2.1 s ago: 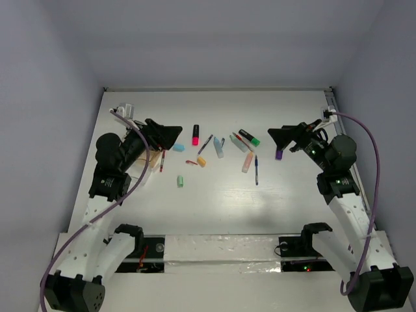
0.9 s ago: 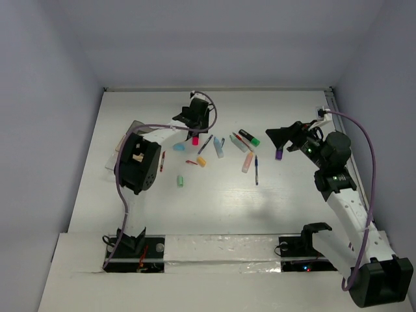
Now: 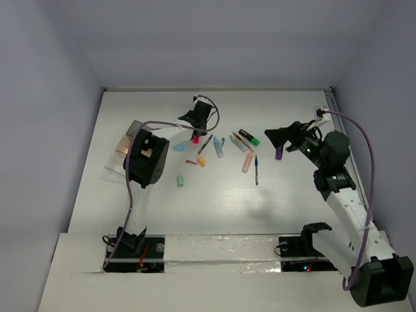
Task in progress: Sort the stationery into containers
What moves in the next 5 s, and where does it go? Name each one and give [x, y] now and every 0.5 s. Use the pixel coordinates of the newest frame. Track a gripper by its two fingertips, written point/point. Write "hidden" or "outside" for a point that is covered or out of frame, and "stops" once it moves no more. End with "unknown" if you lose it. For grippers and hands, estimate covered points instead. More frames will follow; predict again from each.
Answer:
black highlighter with pink cap: [196, 133] [166, 125] [151, 130] [144, 141] [137, 151] [141, 153] stops
black highlighter with green cap: [249, 137] [249, 137] [249, 137] [249, 137] [249, 137] [249, 137] [249, 137] [249, 137] [250, 137] [251, 137] [248, 128]
robot's left gripper: [196, 129]/[200, 130] [164, 98]/[169, 96] [127, 142]/[131, 139] [130, 147]/[134, 144] [133, 143]/[136, 140] [127, 141]/[136, 131] [128, 125]/[147, 118] [149, 145]/[173, 151] stops
robot's right gripper: [265, 130]/[277, 129] [263, 131]/[275, 129] [259, 133]/[271, 131] [257, 135]/[268, 133] [256, 136]/[267, 133] [258, 135]/[270, 133] [261, 133]/[274, 134] [246, 134]/[259, 131] [240, 134]/[251, 129] [244, 132]/[251, 129] [250, 128]/[254, 126]

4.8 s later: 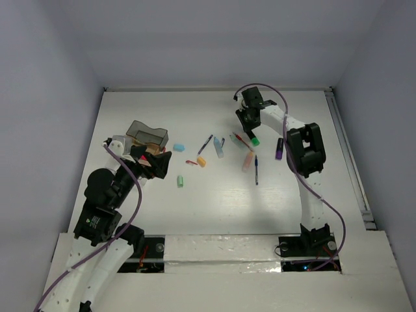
black highlighter with green cap: [251, 136] [242, 111] [148, 146] [139, 143] [138, 150] [139, 154] stops
black highlighter with purple cap: [280, 149] [280, 149] [280, 149] [280, 149] [280, 149] [280, 149] [280, 149] [280, 147] [278, 140] [152, 125] [137, 139]
robot's left gripper: [147, 145]/[171, 151] [143, 145]/[168, 150] [125, 141]/[151, 148] [125, 142]/[151, 148] [125, 142]/[152, 148] [125, 142]/[152, 148] [126, 145]/[152, 153] [126, 146]/[151, 155] [127, 146]/[153, 155] [132, 145]/[158, 152] [132, 144]/[157, 150]
robot's right gripper: [247, 130]/[251, 128] [233, 102]/[237, 100] [140, 134]/[142, 131] [130, 136]/[132, 133] [129, 141]/[134, 135] [153, 139]/[161, 133] [282, 127]/[295, 133] [278, 148]/[288, 151] [274, 140]/[280, 141] [153, 128]/[157, 125] [138, 144]/[141, 141]

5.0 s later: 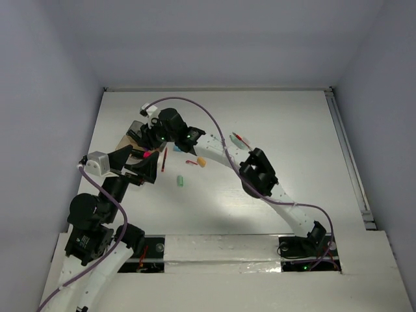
light blue highlighter: hidden [218, 148] [218, 148] hidden [218, 148] [218, 148] [218, 147] [219, 146] [222, 146] [189, 130] [180, 133]
small dark blue pen cap: hidden [222, 142] [222, 142] hidden [222, 142] hidden hidden [232, 145] [232, 145] hidden hidden
robot's left gripper: [132, 144]/[157, 150] [130, 144]/[156, 149] [131, 144]/[157, 149] [133, 143]/[159, 148] [140, 141]/[165, 144] [140, 142]/[165, 144] [141, 142]/[166, 144] [141, 142]/[166, 144] [146, 142]/[170, 145] [171, 146]/[187, 152] [174, 144]/[184, 148]
robot's right gripper: [138, 144]/[141, 141] [137, 146]/[140, 142] [141, 147]/[145, 142] [176, 138]/[179, 136] [222, 142]/[229, 140] [219, 149]/[226, 147] [213, 140]/[221, 138] [214, 143]/[221, 141] [219, 142]/[223, 141] [184, 122]/[188, 121] [169, 127]/[173, 126]

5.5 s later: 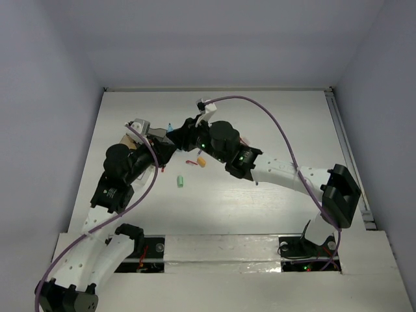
light blue highlighter: [172, 137] [168, 137] [164, 136] [157, 136] [157, 136] [157, 136] [159, 136] [165, 136] [168, 137] stops
light blue highlighter cap: [179, 148] [179, 148] [179, 148] [179, 148] hidden hidden hidden [199, 101] [180, 112] [168, 120] [166, 117]
robot's left gripper: [174, 144]/[176, 145] [172, 145]/[174, 146] [166, 144]/[169, 144] [161, 143]/[164, 144] [161, 143]/[164, 144] [161, 143]/[164, 144] [163, 143]/[166, 144] [169, 143]/[172, 144] [171, 146]/[174, 146] stops
robot's right gripper: [167, 133]/[171, 131] [173, 138]/[181, 133] [196, 135]/[198, 133] [179, 144]/[187, 135] [175, 151]/[181, 142] [175, 151]/[179, 145] [179, 148]/[182, 145] [195, 98]/[200, 96] [169, 118]/[174, 117] [164, 113]/[169, 111] [162, 113]/[167, 112]

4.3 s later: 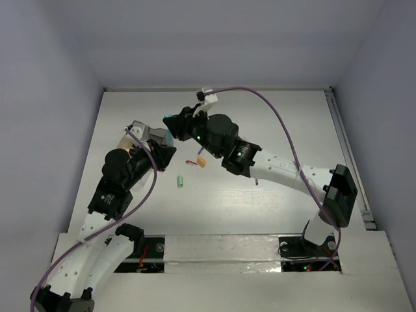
light blue highlighter: [170, 138] [170, 138] [169, 138] [167, 138] [166, 138] [168, 140] [172, 145] [174, 148] [173, 145] [168, 135] [161, 125]
light blue highlighter cap: [168, 121] [167, 118] [165, 118] [164, 121] [165, 124] [167, 129] [172, 135] [175, 139] [174, 136] [168, 124] [158, 112]
robot's left gripper: [172, 146]/[175, 147] [173, 147]/[175, 147] [172, 146]/[175, 147] [170, 145]/[173, 146] [169, 145]/[172, 146] [170, 147]/[173, 148] [173, 152]/[175, 153] [174, 158]/[176, 158] [175, 160]/[178, 160] [157, 143]/[175, 148] [142, 143]/[166, 149]
robot's right gripper: [165, 117]/[170, 115] [162, 110]/[168, 109] [161, 113]/[167, 112] [160, 117]/[165, 116] [160, 121]/[165, 120] [161, 127]/[166, 125] [166, 134]/[171, 133] [171, 141]/[175, 140] [172, 143]/[176, 143] [169, 114]/[173, 114] [149, 111]/[152, 110]

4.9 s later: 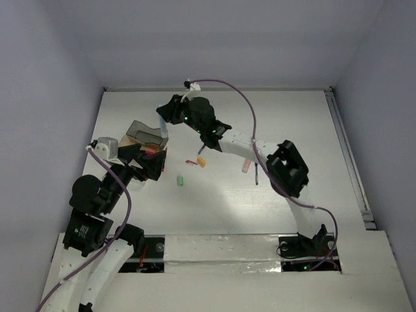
light blue highlighter: [162, 123] [157, 127] [151, 134] [146, 139] stops
light blue highlighter cap: [161, 111] [152, 117] [143, 128] [138, 137] [138, 137] [138, 137] [138, 137] [138, 137] [138, 137] [138, 137] hidden
orange highlighter: [248, 162] hidden hidden [248, 162] [248, 162] [248, 161] [248, 160] [233, 155] [210, 147] [189, 141] [181, 141]
robot's left gripper: [141, 143]/[166, 150] [143, 143]/[168, 150] [144, 143]/[168, 150] [141, 142]/[166, 148] [145, 142]/[169, 148] [148, 143]/[171, 149] [149, 143]/[172, 149] [154, 142]/[176, 150] [174, 148]/[191, 156] [179, 149]/[191, 155] [179, 149]/[186, 152]
robot's right gripper: [157, 110]/[161, 109] [143, 117]/[146, 115] [141, 126]/[147, 119] [164, 124]/[166, 123] [225, 153]/[232, 152] [243, 157]/[253, 157] [243, 157]/[252, 157] [248, 157]/[252, 158] [220, 141]/[224, 141] [184, 136]/[188, 135] [172, 139]/[176, 138]

